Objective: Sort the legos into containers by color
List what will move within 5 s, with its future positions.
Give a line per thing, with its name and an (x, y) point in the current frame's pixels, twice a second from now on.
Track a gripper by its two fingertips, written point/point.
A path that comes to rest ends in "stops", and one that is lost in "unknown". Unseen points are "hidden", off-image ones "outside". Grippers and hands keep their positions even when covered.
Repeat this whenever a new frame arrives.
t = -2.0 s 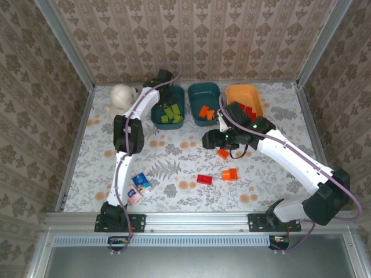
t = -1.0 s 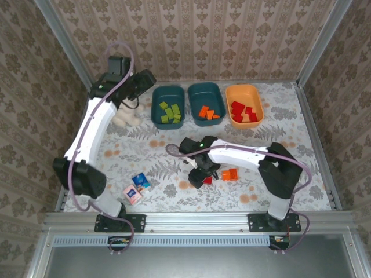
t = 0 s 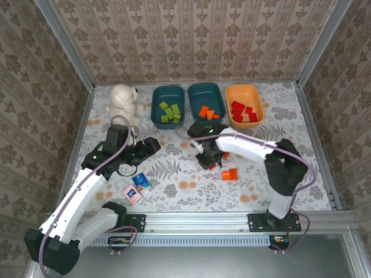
red lego brick: (210, 165) (234, 114) (239, 100) (240, 100) (241, 100) (241, 100) (242, 100) (242, 100) (242, 100) hidden hidden
orange lego brick: (223, 153) (223, 153) (223, 153) (223, 153) hidden hidden hidden (226, 153) (227, 152) (219, 131) (208, 105)
robot's left gripper: (148, 154)/(159, 146) (170, 136)/(179, 128) (187, 119)/(196, 112) (188, 118)/(197, 111) (188, 121)/(197, 114) (177, 142)/(186, 137) (175, 145)/(185, 140) (173, 144)/(182, 139) (173, 144)/(182, 139) (175, 142)/(185, 136) (179, 119)/(188, 112)
robot's right gripper: (206, 165)/(211, 162) (228, 102)/(234, 102) (238, 96)/(243, 97) (238, 98)/(245, 100) (235, 90)/(248, 93) (221, 143)/(237, 144) (219, 160)/(236, 159) (220, 154)/(232, 150) (224, 151)/(230, 149) (219, 131)/(225, 130) (206, 99)/(211, 100)

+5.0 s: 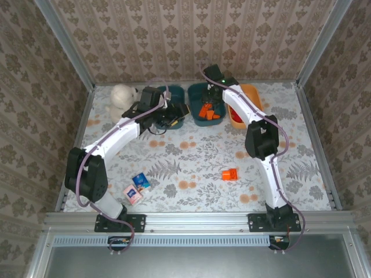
orange lego brick: (208, 105) (199, 104) (197, 107) stops
orange lego brick: (233, 174) (233, 174) (233, 174) (233, 174) (233, 174) hidden hidden hidden (221, 134) (206, 108) (205, 107)
small orange lego brick: (225, 175) (225, 175) (225, 175) (225, 175) (225, 175) hidden hidden hidden (226, 166) stops
robot's left gripper: (179, 119)/(188, 113) (173, 115)/(181, 108) (173, 116)/(182, 109) (170, 130)/(179, 124) (172, 138)/(181, 133) (170, 143)/(180, 137) (168, 147)/(177, 141) (169, 147)/(178, 142) (176, 125)/(185, 118) (177, 106)/(184, 99) (176, 107)/(184, 100)
robot's right gripper: (206, 99)/(211, 100) (197, 99)/(202, 100) (194, 103)/(204, 105) (209, 107)/(223, 110) (234, 177)/(248, 179) (227, 184)/(242, 185) (228, 174)/(240, 175) (232, 175)/(238, 176) (214, 126)/(220, 126) (205, 101)/(210, 102) (204, 103)/(210, 104)

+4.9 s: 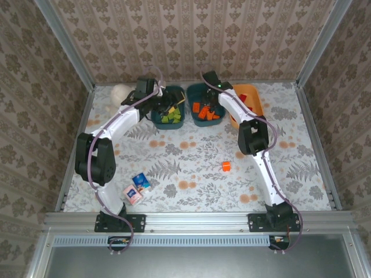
small orange lego brick: (226, 166) (226, 166) (226, 166) (226, 166) (218, 148) (211, 131) (206, 113) (211, 107) stops
robot's left gripper: (177, 107)/(184, 99) (176, 110)/(183, 103) (174, 138)/(183, 134) (170, 156)/(179, 152) (171, 156)/(180, 152) (171, 155)/(181, 150) (174, 116)/(182, 109) (177, 108)/(184, 101) (177, 110)/(184, 103) (174, 108)/(181, 101) (162, 120)/(169, 112)
robot's right gripper: (205, 103)/(210, 103) (200, 103)/(210, 105) (203, 119)/(218, 120) (221, 170)/(237, 168) (221, 167)/(231, 165) (221, 160)/(227, 159) (202, 109)/(208, 110) (211, 103)/(217, 103) (210, 105)/(216, 106) (208, 102)/(218, 104) (222, 90)/(235, 93)

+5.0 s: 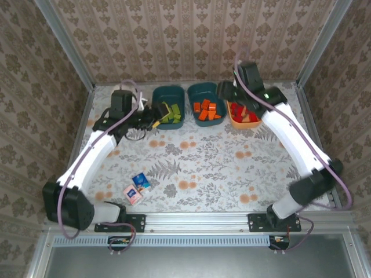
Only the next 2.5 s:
robot's left gripper: (162, 119)/(169, 112) (147, 143)/(158, 131) (99, 148)/(118, 135) (103, 140)/(123, 135) (111, 141)/(130, 139) (108, 135)/(128, 133)
robot's right gripper: (222, 89)/(234, 92) (232, 136)/(253, 137) (270, 131)/(293, 140) (257, 133)/(278, 136) (252, 135)/(273, 137) (252, 127)/(273, 129)

